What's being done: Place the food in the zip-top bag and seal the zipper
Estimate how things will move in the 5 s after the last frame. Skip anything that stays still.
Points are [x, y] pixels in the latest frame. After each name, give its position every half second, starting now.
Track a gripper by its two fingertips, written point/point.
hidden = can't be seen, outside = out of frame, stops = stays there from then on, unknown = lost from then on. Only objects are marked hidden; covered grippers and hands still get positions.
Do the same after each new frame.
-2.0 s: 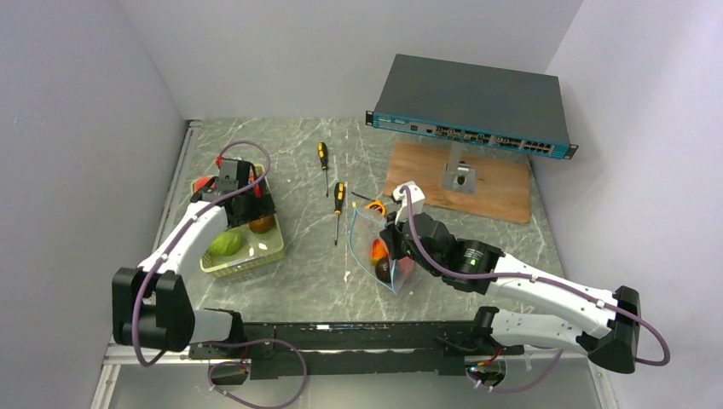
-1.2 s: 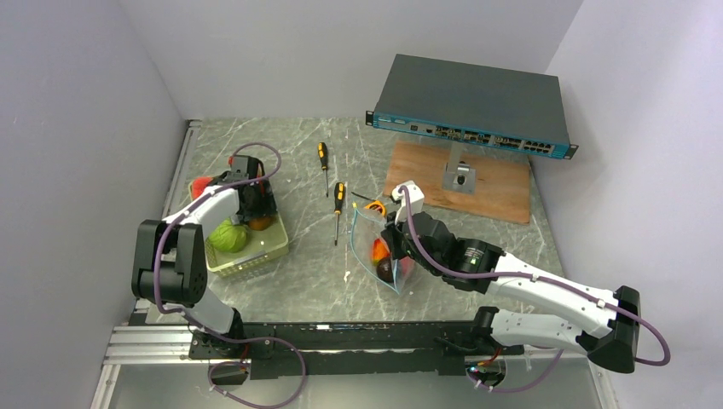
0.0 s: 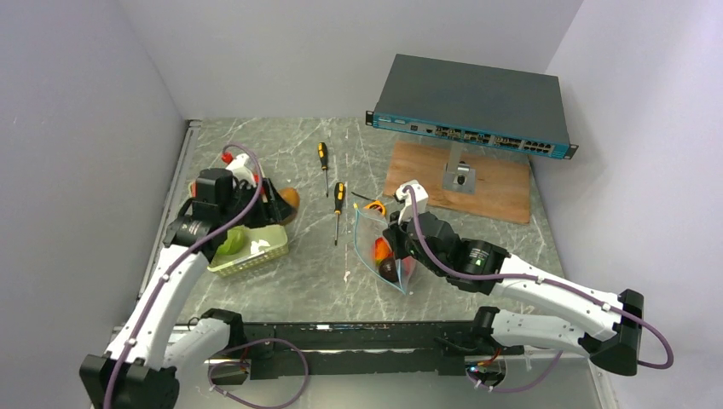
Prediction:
clear zip-top bag: [385, 252] [386, 251] [393, 250] [393, 249] [390, 249] [388, 249] [388, 249] [388, 249] [389, 250] [394, 250] [403, 249]
brown potato: [287, 204] [369, 236] [379, 236] [380, 243] [383, 258] [385, 258] [385, 259] [387, 259] [388, 259] [393, 260] [402, 260]
red-orange mango: [384, 250] [384, 251] [391, 250] [392, 246] [390, 242] [389, 243] [389, 243] [390, 243] [390, 243] [394, 243] [400, 242]
pinkish-red fruit: [404, 264] [404, 264] [408, 262] [407, 260] [408, 259] [409, 259] [410, 260] [411, 260] [412, 260] [416, 258] [422, 255]
robot's left gripper: [276, 213]/[294, 210] [357, 238]/[370, 244] [368, 240]/[382, 240] [365, 241]/[383, 240] [359, 233]/[382, 235] [300, 208]/[328, 205] [234, 204]/[268, 200] [223, 196]/[255, 198] [224, 203]/[254, 206] [227, 203]/[253, 205] [235, 198]/[261, 198]
robot's right gripper: [384, 231]/[385, 231] [384, 231]/[384, 231] [393, 223]/[393, 223] [394, 223]/[394, 223] [393, 223]/[393, 223] [393, 224]/[393, 224] [394, 225]/[394, 225] [396, 225]/[396, 225] [397, 225]/[397, 225] [399, 225]/[399, 225] [416, 222]/[416, 222]

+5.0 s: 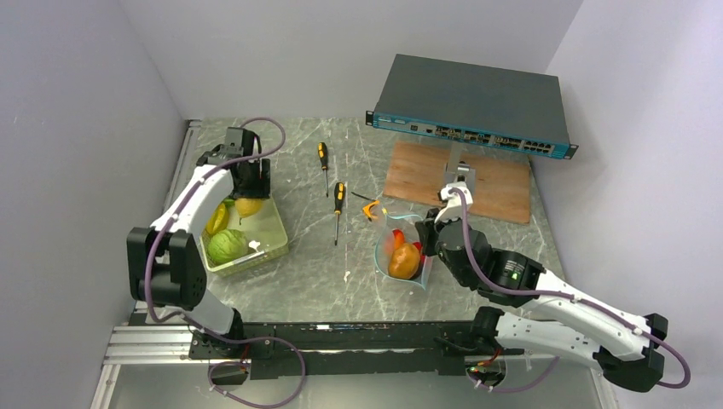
clear zip-top bag: [403, 249] [410, 246] [405, 247] [397, 247] [401, 238] [401, 237] [398, 242] [385, 242] [389, 242] [407, 248] [408, 247]
brown potato: [403, 260] [412, 259] [398, 259] [393, 261] hidden hidden hidden [365, 245] [373, 249] [392, 256] [395, 256]
yellow lemon: [250, 203] [289, 220] [358, 250] [388, 245] [386, 236] [394, 236] [398, 253] [391, 238] [396, 238] [410, 237] [414, 237]
dark purple fruit: hidden hidden hidden hidden hidden hidden hidden hidden [384, 260] [404, 263] [406, 263]
pinkish-red fruit: [423, 254] [431, 256] [420, 258] [419, 258] [415, 258] [414, 260] [407, 267] [396, 267] [407, 263] [426, 259] [429, 260]
robot's left gripper: [237, 198]/[262, 198] [280, 213]/[301, 212] [353, 243]/[366, 250] [381, 238]/[396, 242] [377, 231]/[394, 239] [379, 229]/[400, 238] [374, 228]/[402, 238] [362, 223]/[388, 238] [295, 207]/[328, 215] [220, 206]/[257, 200] [195, 190]/[231, 185]
robot's right gripper: [417, 222]/[418, 222] [425, 220]/[425, 220] [404, 221]/[405, 221] [399, 220]/[399, 220] [396, 220]/[396, 220] [395, 221]/[395, 221] [400, 221]/[400, 221] [398, 222]/[398, 222] [405, 219]/[406, 219] [422, 218]/[422, 218] [423, 219]/[423, 219]

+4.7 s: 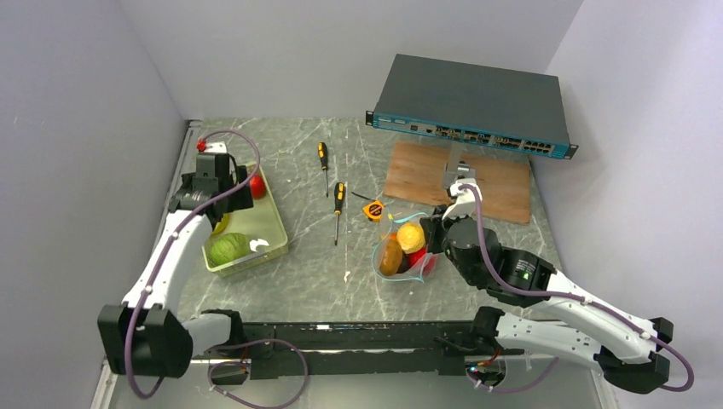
clear zip-top bag: [407, 247] [410, 247] [408, 248] [408, 249] [404, 251] [401, 252] [400, 251] stops
yellow lemon: [411, 237] [417, 236] [413, 239] [413, 240] [411, 240] [408, 241] [404, 242] [399, 238] stops
orange-pink peach: hidden [207, 193] [206, 194] [203, 195] [250, 204] [304, 218] [362, 246] [386, 250] [379, 258] [384, 265] [384, 266]
robot's left gripper: [205, 206]/[241, 200] [185, 182]/[220, 177] [189, 192]/[221, 187] [192, 192]/[216, 188] [228, 187]/[253, 185] [296, 209]/[312, 212] [361, 241]/[374, 253] [384, 235]/[401, 248] [381, 231]/[404, 248] [367, 225]/[387, 238] [357, 265]/[368, 270]
robot's right gripper: [422, 218]/[422, 218] [424, 218]/[424, 218] [423, 219]/[423, 219] [420, 220]/[420, 220] [416, 222]/[416, 222] [403, 223]/[403, 223] stops

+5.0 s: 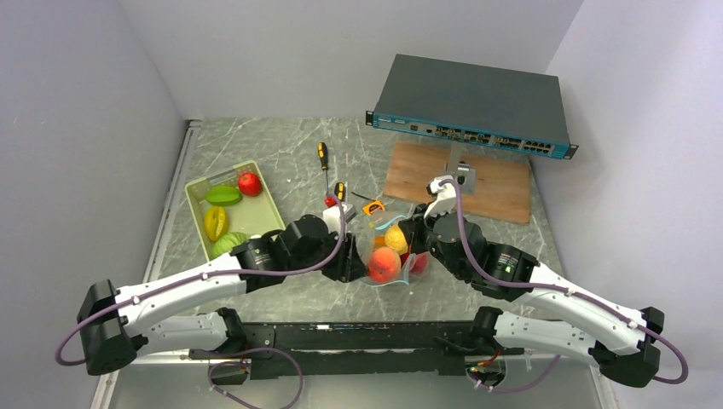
brown potato: [381, 251] [364, 261] [370, 249] [389, 244] [387, 248] [391, 247] [382, 247] stops
yellow lemon: [396, 240] [353, 253] [368, 244] [404, 233] [405, 236] [408, 234] [401, 237] stops
orange-pink peach: [384, 266] [396, 259] [399, 255] [414, 253] [417, 255] [420, 254] [414, 256] stops
yellow starfruit: [216, 223] [216, 223] [216, 223] [216, 223] hidden [216, 223] [216, 223] [218, 223] [218, 224] [227, 215] [249, 201]
dark purple fruit: hidden [357, 275] [373, 268] [402, 266] [404, 270] [408, 269] [401, 270] stops
pinkish-red fruit: [417, 262] [379, 277] hidden hidden hidden hidden hidden hidden hidden hidden hidden
robot's left gripper: [359, 267]/[368, 271] [388, 247]/[388, 247] [374, 249]/[374, 249] [362, 242]/[381, 252] [283, 198]/[315, 203] [215, 192]/[250, 190] [203, 202]/[235, 203] [206, 215]/[234, 217] [212, 216]/[227, 217] [221, 204]/[237, 206] [238, 185]/[254, 184]
robot's right gripper: [400, 221]/[401, 221] [403, 219]/[403, 219] [411, 215]/[411, 215] [414, 216]/[414, 216] [415, 217]/[416, 217] [418, 216]/[418, 216] [419, 217]/[419, 217] [419, 217]/[420, 217] [418, 218]/[419, 218] stops

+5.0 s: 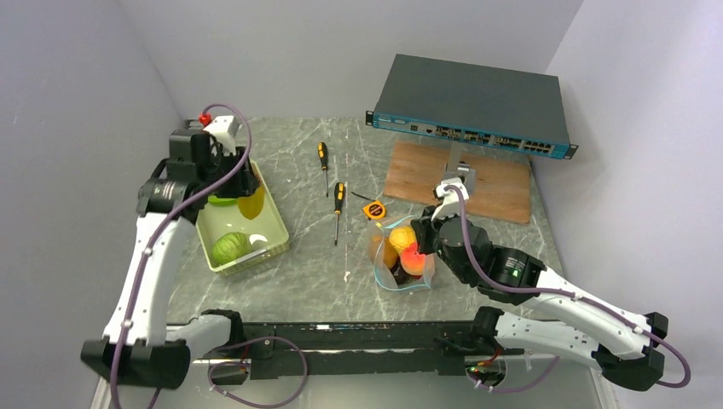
yellow starfruit: [251, 200] [328, 231] [380, 247] [392, 258] [390, 273] stops
robot's left gripper: [243, 183]/[259, 183] [324, 212]/[333, 216] [390, 233]/[399, 242] [391, 234]/[406, 245] [380, 226]/[401, 242] [315, 201]/[345, 213] [241, 202]/[276, 194] [227, 206]/[251, 187] [234, 202]/[248, 182] [239, 194]/[247, 173] [241, 190]/[250, 168]

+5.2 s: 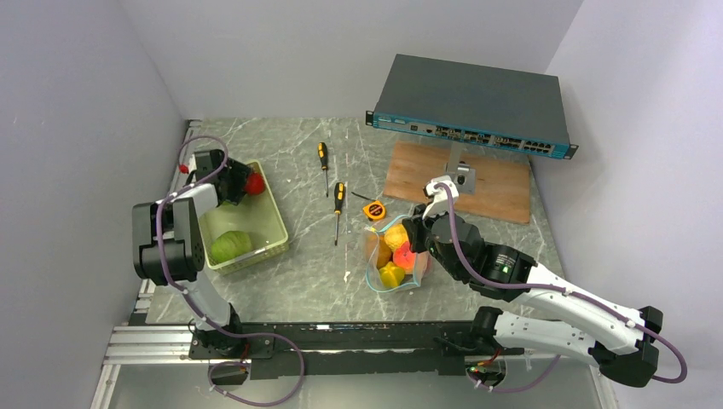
clear zip-top bag: [395, 254] [395, 254] [395, 254] [395, 254] [397, 253] [398, 252] [396, 250] [395, 253] [394, 254] [365, 263] [355, 266]
brown potato: [377, 251] [377, 251] [377, 251] [377, 251] [378, 251] hidden hidden [377, 247] [375, 247] [332, 265] hidden
yellow lemon: [396, 237] [396, 237] [396, 237] [396, 237] [396, 237] [397, 237] [400, 235] [395, 237] [395, 237] hidden [352, 249]
orange-pink peach: [406, 258] [406, 258] [406, 258] [406, 258] [406, 259] [411, 259] [412, 258] [408, 256] [408, 258] [373, 265] [367, 271]
yellow starfruit: [391, 276] [391, 276] [391, 276] [391, 276] [391, 276] [390, 273] [383, 269] [384, 271] [383, 271] [351, 280] [338, 282]
red tomato: [252, 183] [250, 185] [259, 183] [307, 205] [359, 247] [388, 258] [392, 267] [396, 276] [394, 276] [373, 282] [360, 287]
robot's left gripper: [244, 192]/[252, 171] [242, 191]/[250, 175] [247, 187]/[262, 176] [296, 203]/[310, 203] [352, 237]/[363, 249] [377, 248]/[392, 262] [376, 236]/[399, 254] [353, 243]/[371, 254] [369, 262]/[369, 262] [356, 247]/[356, 247] [347, 247]/[347, 247]
robot's right gripper: [404, 220]/[404, 219] [405, 219]/[405, 219] [404, 220]/[404, 220] [402, 220]/[403, 220] [402, 220]/[402, 220] [402, 219]/[402, 219] [402, 219]/[403, 219] [401, 220]/[401, 220] [399, 223]/[399, 223] [361, 241]/[362, 240] [346, 273]/[358, 249]

